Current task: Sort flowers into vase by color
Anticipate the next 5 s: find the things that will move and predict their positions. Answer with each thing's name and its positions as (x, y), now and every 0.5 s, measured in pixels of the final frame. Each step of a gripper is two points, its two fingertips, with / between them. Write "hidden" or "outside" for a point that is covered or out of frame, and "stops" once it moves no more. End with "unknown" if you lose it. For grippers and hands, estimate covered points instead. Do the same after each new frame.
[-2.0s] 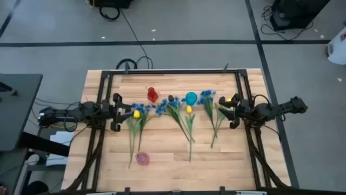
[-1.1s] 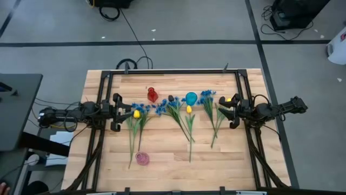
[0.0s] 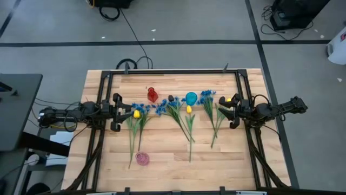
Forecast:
black tulip: (178, 117) (178, 117) (178, 117) (178, 117) (178, 117) (178, 117) (178, 117) (178, 117) (178, 117) (178, 116) (171, 110)
robot's left gripper: (133, 107)/(133, 114) (133, 107)/(133, 114) (133, 107)/(133, 114) (133, 107)/(133, 114) (129, 104)/(129, 111) (128, 102)/(128, 109) (127, 95)/(128, 101) (132, 99)/(133, 105) (132, 99)/(133, 105) (131, 96)/(133, 102) (131, 96)/(133, 102)
robot's right gripper: (218, 109)/(219, 103) (218, 109)/(219, 103) (218, 109)/(219, 103) (218, 109)/(219, 103) (218, 108)/(219, 102) (223, 104)/(223, 99) (204, 118)/(206, 114) (184, 121)/(186, 116) (180, 124)/(182, 120) (182, 123)/(183, 121) (180, 114)/(180, 114)

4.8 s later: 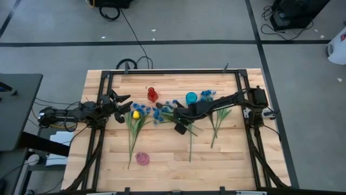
black tulip: (177, 116) (161, 101) (146, 85) (144, 79) (141, 73) (140, 72) (145, 72) (146, 78) (145, 83) (153, 87) (149, 92)
red glass vase: (152, 95) (152, 95) (152, 95) (152, 95) (152, 95) (152, 95) (153, 96) (156, 98) stops
robot's left gripper: (131, 96)/(133, 102) (133, 96)/(135, 101) (139, 95)/(142, 100) (143, 91)/(149, 99) (146, 89)/(153, 98) (152, 90)/(158, 99) (152, 90)/(156, 97) (157, 95)/(159, 100) (158, 94)/(160, 99) stops
robot's right gripper: (182, 120)/(182, 120) (164, 105)/(164, 104) (151, 90)/(151, 90) (145, 82)/(145, 81) (142, 77)/(142, 76) (144, 77)/(144, 76) (153, 77)/(153, 77) (148, 84)/(148, 83) (148, 86)/(148, 86) (150, 91)/(151, 89) (165, 93)/(169, 86)

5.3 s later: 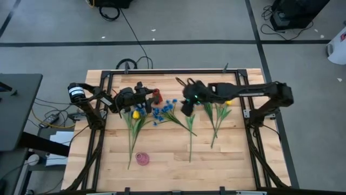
black tulip: (218, 120) (218, 120) (218, 120) (218, 120) (216, 118) (206, 101) (174, 88) (167, 85) (160, 82) (158, 84) (165, 89)
robot's left gripper: (157, 91)/(159, 96) (156, 90)/(159, 95) (156, 90)/(159, 95) (156, 90)/(159, 95) (157, 92)/(160, 98) (158, 93)/(160, 98) (160, 96)/(161, 103) (160, 97)/(161, 103) (160, 95)/(161, 101) (160, 90)/(161, 97) (160, 88)/(161, 94)
robot's right gripper: (182, 102)/(186, 96) (210, 117)/(215, 113) (215, 119)/(220, 117) (216, 123)/(219, 122) (218, 121)/(219, 121) (206, 102)/(206, 102) (172, 88)/(172, 88) (158, 81)/(158, 81) (158, 82)/(158, 81) (158, 85)/(158, 85) (159, 91)/(161, 87)

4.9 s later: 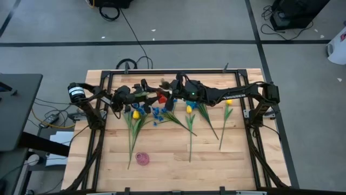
black tulip: (143, 95) (143, 83) (142, 66) (146, 67) stops
black tulip: (163, 90) (172, 82) (155, 68) (152, 66) stops
black tulip: (130, 129) (130, 129) (130, 129) (130, 129) (130, 129) (130, 129) (130, 129) (130, 129) (129, 129) (128, 129) (129, 119)
red glass vase: (162, 97) (156, 92) (150, 88) stops
robot's left gripper: (161, 89)/(162, 96) (157, 83)/(159, 88) (155, 90)/(157, 96) (152, 95)/(153, 100) (148, 100)/(150, 105) (137, 104)/(140, 109) (125, 118)/(130, 121) (124, 124)/(129, 127) (126, 126)/(131, 130) (128, 127)/(129, 128) (125, 118)/(126, 118)
robot's right gripper: (158, 90)/(160, 86) (167, 95)/(171, 88) (171, 105)/(176, 98) (176, 109)/(180, 102) (174, 109)/(178, 102) (170, 94)/(172, 87) (171, 100)/(173, 93) (172, 103)/(173, 96) stops

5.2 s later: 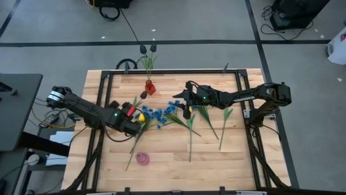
black tulip: (130, 112) (153, 109) (157, 93) (162, 78) (161, 70) (159, 72) (156, 74) stops
robot's left gripper: (130, 112)/(130, 112) (154, 107)/(154, 108) (162, 91)/(162, 92) (163, 76)/(163, 77) (163, 68)/(163, 68) (160, 72)/(160, 72) (156, 73)/(156, 74) (152, 74)/(155, 78) (145, 79)/(148, 83) (151, 95)/(153, 99) (162, 99)/(164, 104)
robot's right gripper: (172, 104)/(173, 97) (182, 98)/(183, 91) (194, 94)/(196, 87) (193, 99)/(194, 92) (193, 98)/(194, 92) (193, 98)/(194, 92) (193, 99)/(194, 93) (193, 99)/(194, 93) (193, 99)/(194, 93) (192, 101)/(193, 94) (195, 106)/(198, 102)

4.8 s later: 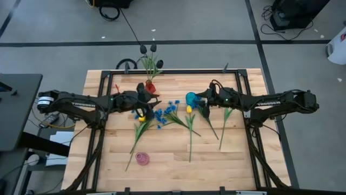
yellow tulip: (190, 130) (190, 130) (190, 130) (190, 130) (191, 130) (192, 129) (196, 125) (193, 100) (186, 84) (183, 78) (184, 84)
robot's left gripper: (159, 96)/(161, 101) (166, 104)/(166, 110) (159, 102)/(160, 108) (158, 101)/(159, 106) stops
robot's right gripper: (193, 101)/(195, 95) (197, 116)/(200, 112) (192, 121)/(195, 118) (190, 131)/(194, 127) (191, 134)/(194, 130) (192, 131)/(194, 129) (195, 125)/(196, 125) (191, 101)/(192, 100) (181, 82)/(182, 81) (181, 76)/(182, 75) (182, 84)/(182, 83)

